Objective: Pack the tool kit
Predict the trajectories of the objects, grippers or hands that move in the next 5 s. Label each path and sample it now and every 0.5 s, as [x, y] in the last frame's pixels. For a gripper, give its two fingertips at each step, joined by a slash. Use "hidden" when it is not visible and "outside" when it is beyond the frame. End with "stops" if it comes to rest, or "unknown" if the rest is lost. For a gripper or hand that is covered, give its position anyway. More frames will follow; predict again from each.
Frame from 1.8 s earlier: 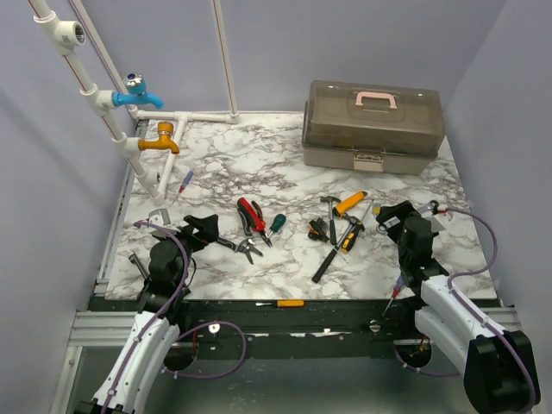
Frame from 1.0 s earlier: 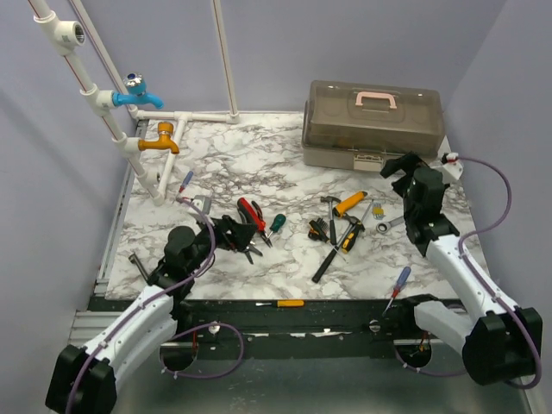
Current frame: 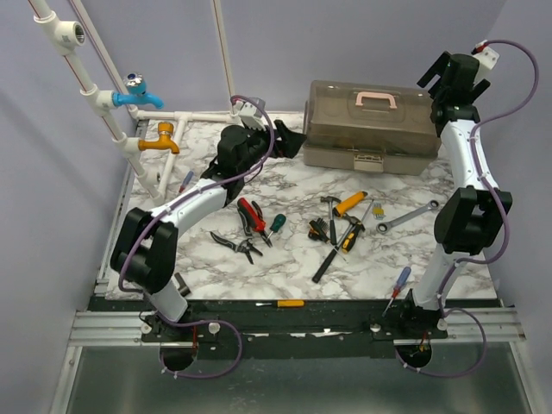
translucent brown toolbox: [373, 128] [373, 128] [364, 132] [348, 140] [342, 143] [342, 143] [348, 142] [361, 145] stops
orange utility knife: [349, 204] [349, 204] [349, 204] [345, 207] [339, 211] [339, 211] [339, 211] [335, 217] [332, 219] stops
large yellow-black screwdriver: [356, 229] [356, 229] [356, 229] [352, 235] [346, 244] [346, 244] [346, 244] [343, 246] stops
robot's left gripper: [281, 132]/[304, 135] [295, 102]/[317, 102] [295, 97]/[313, 94] [289, 97]/[304, 94] [277, 90]/[298, 89] [276, 128]/[295, 124] [295, 131]/[311, 124] [316, 129]/[333, 124] [312, 139]/[329, 136] [299, 150]/[317, 144] [301, 160]/[315, 153]
robot's right gripper: [431, 77]/[457, 95] [440, 109]/[461, 129] [422, 123]/[436, 142] [384, 153]/[403, 169] [384, 140]/[408, 151] [368, 116]/[396, 123] [376, 110]/[401, 118] [380, 131]/[404, 138] [381, 135]/[408, 142] [367, 121]/[394, 124] [370, 122]/[397, 124]

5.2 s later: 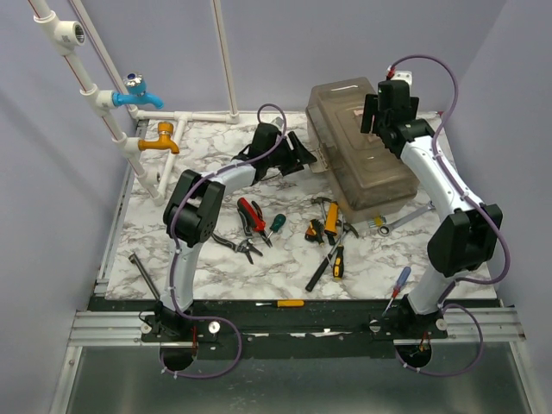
translucent brown toolbox: [362, 148] [362, 148] [362, 148] [362, 148] [362, 148] [362, 148] [361, 148] [348, 147] [348, 147] [339, 147] [330, 147]
orange utility knife: [331, 219] [331, 219] [331, 219] [331, 220] [332, 220] [332, 221] hidden hidden [350, 246] stops
small claw hammer: [326, 220] [326, 220] [326, 220] [325, 220] [324, 220] [325, 223] [335, 235] [349, 248] stops
long black-handled hammer: [329, 255] [329, 255] [329, 255] [329, 255] [329, 255] [333, 257] [353, 265] [372, 268] stops
large yellow-black screwdriver: [340, 249] [340, 249] [340, 249] [340, 249] [340, 249] [344, 250] [363, 255] [382, 247] stops
hex key set in orange holder: [313, 231] [313, 231] hidden hidden hidden [304, 239] [304, 239] hidden [304, 239] stops
robot's left gripper: [303, 166]/[315, 158] [288, 181]/[306, 171] [316, 225]/[339, 229] [321, 223]/[346, 231] [310, 222]/[334, 230] [317, 221]/[337, 227] [336, 235]/[348, 238] [345, 254]/[357, 258] [315, 233]/[332, 238] [283, 193]/[303, 191] [286, 170]/[305, 167]
robot's right gripper: [371, 123]/[400, 126] [410, 133]/[439, 149] [420, 172]/[443, 194] [415, 177]/[436, 199] [412, 162]/[436, 183] [394, 144]/[419, 162] [382, 132]/[403, 147] [360, 134]/[378, 145] [363, 137]/[387, 151] [376, 134]/[400, 146] [345, 140]/[366, 149]

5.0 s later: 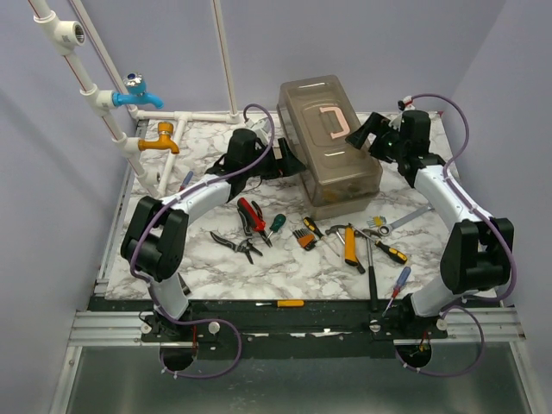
translucent brown toolbox: [329, 147] [318, 156] [309, 163] stops
hex key set in orange holder: [304, 239] [305, 247] [304, 253] stops
robot's left gripper: [287, 170]/[305, 167] [270, 168]/[292, 164] [264, 167]/[287, 163] [272, 169]/[294, 165] [260, 141]/[286, 140] [258, 145]/[285, 145] [262, 137]/[290, 138] [274, 138]/[299, 136] [305, 128]/[329, 127] [317, 140]/[323, 139] [316, 140]/[330, 137]
robot's right gripper: [346, 140]/[366, 149] [336, 148]/[357, 157] [325, 170]/[345, 177] [327, 155]/[351, 161] [316, 134]/[343, 135] [321, 141]/[347, 139] [320, 134]/[346, 130] [316, 116]/[341, 116] [355, 125]/[374, 135] stops

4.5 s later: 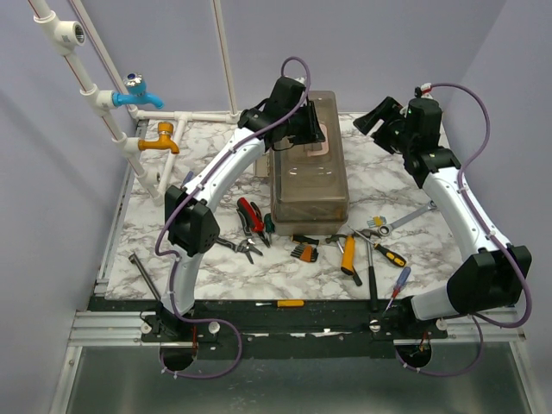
translucent brown toolbox: [309, 163] [309, 163] [309, 163] [310, 163] [311, 163] [311, 163] [311, 163] [312, 163] [313, 161] [317, 157] [320, 155]
robot's left gripper: [317, 140]/[323, 139] [316, 140]/[330, 137] [323, 142]/[337, 138] [323, 139]/[332, 133] [323, 138]/[331, 134] [324, 138]/[331, 134] [323, 137]/[329, 134] [321, 140]/[329, 136] [272, 129]/[293, 125] [253, 160]/[272, 155] [257, 176]/[271, 172]
robot's right gripper: [356, 121]/[373, 134] [355, 122]/[371, 135] [351, 122]/[367, 136] [343, 127]/[353, 140] [339, 128]/[346, 138] [335, 122]/[342, 131] [324, 125]/[330, 132] [319, 133]/[321, 134] [322, 128]/[323, 129] [335, 120]/[337, 122] [347, 118]/[349, 120]

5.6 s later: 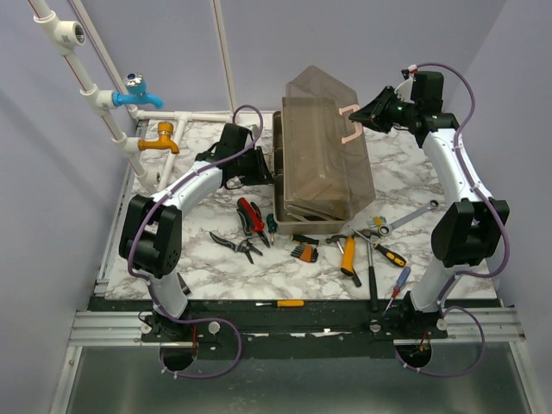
translucent brown toolbox: [322, 154] [329, 153] [336, 152] [341, 154] [347, 156] [353, 161] [354, 159] [354, 152] stops
robot's left gripper: [269, 182]/[272, 181] [272, 180]/[272, 180] [271, 178]/[271, 178] [271, 178]/[271, 178] [270, 177]/[270, 177] [273, 178]/[273, 178] [277, 174]/[277, 174] [279, 167]/[279, 167] [251, 164]/[274, 159] [211, 208]/[238, 200] [216, 231]/[241, 224]
robot's right gripper: [353, 118]/[355, 119] [382, 115]/[384, 117] [397, 133]/[412, 141] [417, 136]/[434, 145] [421, 188]/[431, 197] [424, 177]/[430, 185] [414, 155]/[420, 163] [421, 147]/[433, 165] [447, 128]/[464, 150] [381, 136]/[402, 140] [302, 216]/[318, 207]

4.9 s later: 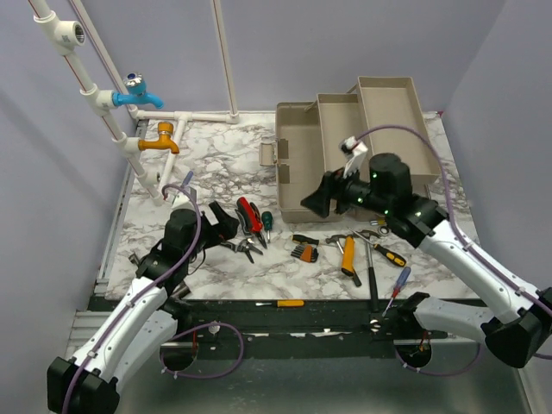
robot's left gripper: [212, 229]/[237, 220] [233, 230]/[256, 228] [237, 231]/[262, 235] [237, 229]/[262, 235] stops
robot's right gripper: [304, 199]/[320, 190] [303, 225]/[319, 218] [294, 235]/[309, 228] [294, 242]/[308, 234] [295, 236]/[302, 232] [308, 205]/[309, 205] [320, 165]/[321, 165] [352, 118]/[353, 118] [296, 184]/[315, 176] [309, 235]/[326, 229] [312, 231]/[315, 230]

